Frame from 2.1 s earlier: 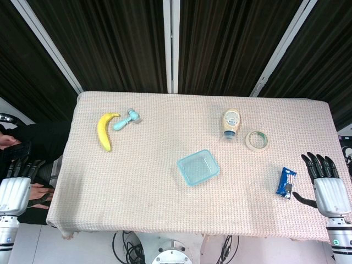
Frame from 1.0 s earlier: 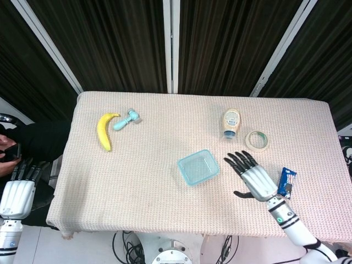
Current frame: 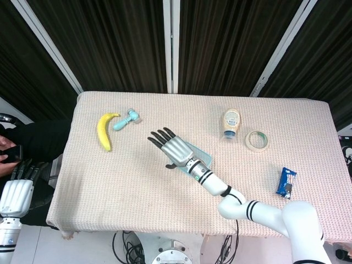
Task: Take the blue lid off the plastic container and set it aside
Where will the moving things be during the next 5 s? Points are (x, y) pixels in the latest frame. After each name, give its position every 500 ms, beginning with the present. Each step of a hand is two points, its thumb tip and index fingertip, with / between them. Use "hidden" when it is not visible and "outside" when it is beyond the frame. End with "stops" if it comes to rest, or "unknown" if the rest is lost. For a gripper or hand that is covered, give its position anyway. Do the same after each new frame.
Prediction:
blue plastic lid: (192, 160) (190, 162) (192, 160) (207, 156) (211, 155) (205, 155) (196, 155) (194, 153) (196, 149) (194, 146) (194, 146)
clear plastic container: (192, 161) (190, 164) (192, 161) (207, 157) (211, 156) (204, 156) (196, 156) (194, 154) (196, 150) (193, 147) (193, 147)
left robot hand: (53, 196)/(48, 162) (55, 195)/(49, 162) (55, 196)/(48, 163) (56, 195)/(49, 162) (57, 195)/(50, 162) (58, 195)/(52, 162) (57, 195)/(52, 162) (60, 194)/(55, 160) (65, 191)/(62, 158) (68, 190)/(66, 157) (68, 191)/(66, 158)
right robot hand: (166, 166)/(147, 138) (172, 160)/(155, 145) (173, 167)/(155, 156) (192, 154)/(177, 139) (225, 153)/(214, 125) (225, 161)/(211, 131) (188, 170)/(169, 145) (175, 170)/(154, 145) (181, 165)/(162, 138) (183, 154)/(165, 130) (208, 136)/(195, 120)

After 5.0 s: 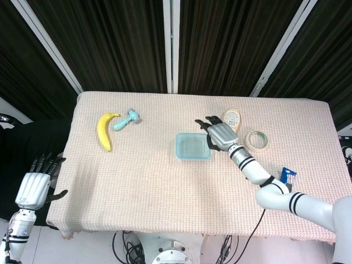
blue plastic lid: (194, 146) (193, 147) (182, 162) (179, 166) (179, 166) (179, 166) (178, 163) (178, 161) stops
clear plastic container: (193, 147) (193, 148) (182, 163) (179, 167) (179, 167) (179, 167) (178, 164) stops
left robot hand: (68, 191)/(66, 158) (66, 191)/(63, 159) (73, 190)/(74, 158) (106, 187)/(117, 156) (160, 191)/(182, 160) (179, 185)/(200, 155) (173, 178)/(190, 147) (166, 175)/(183, 144) (166, 173)/(181, 144) stops
right robot hand: (208, 136)/(195, 120) (207, 138)/(194, 125) (197, 152)/(183, 140) (200, 154)/(189, 137) (242, 152)/(240, 121) (258, 162)/(260, 130) (257, 164)/(258, 132) (255, 167)/(255, 136) (241, 175)/(238, 149) (212, 184)/(204, 168) (195, 183)/(186, 169)

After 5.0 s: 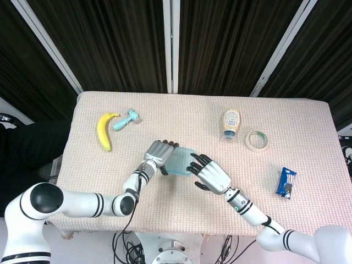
blue plastic lid: (177, 160) (177, 160) (177, 161) (176, 161) (176, 161) (177, 162) (177, 161) (177, 158) (191, 145) (214, 130) (219, 144)
clear plastic container: (177, 162) (177, 162) (177, 162) (176, 162) (176, 163) (177, 164) (177, 166) (179, 167) (182, 168) stops
left robot hand: (167, 174)/(179, 145) (167, 175)/(179, 145) (167, 175)/(179, 145) (166, 175)/(178, 146) (166, 175)/(179, 146) (166, 177)/(179, 148) (164, 178)/(179, 147) (157, 173)/(169, 141) (140, 163)/(148, 130) (117, 157)/(118, 122) (91, 160)/(87, 122)
right robot hand: (195, 183)/(186, 169) (191, 183)/(182, 168) (188, 180)/(180, 167) (187, 178)/(179, 165) (187, 177)/(179, 163) (185, 174)/(178, 163) (181, 172)/(176, 165) (183, 167)/(179, 160) (198, 149)/(195, 142) (219, 132)/(216, 122) (227, 147)/(219, 123)

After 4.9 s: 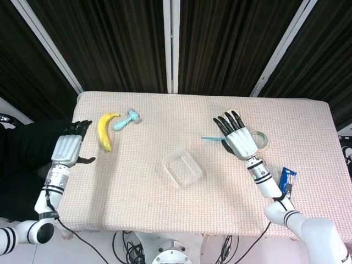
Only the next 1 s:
blue plastic lid: (218, 139) (224, 165) (224, 165)
left robot hand: (95, 158)/(92, 121) (72, 164)/(68, 127) (42, 178)/(38, 142)
right robot hand: (222, 141)/(213, 118) (247, 173)/(241, 143) (289, 183)/(297, 151)

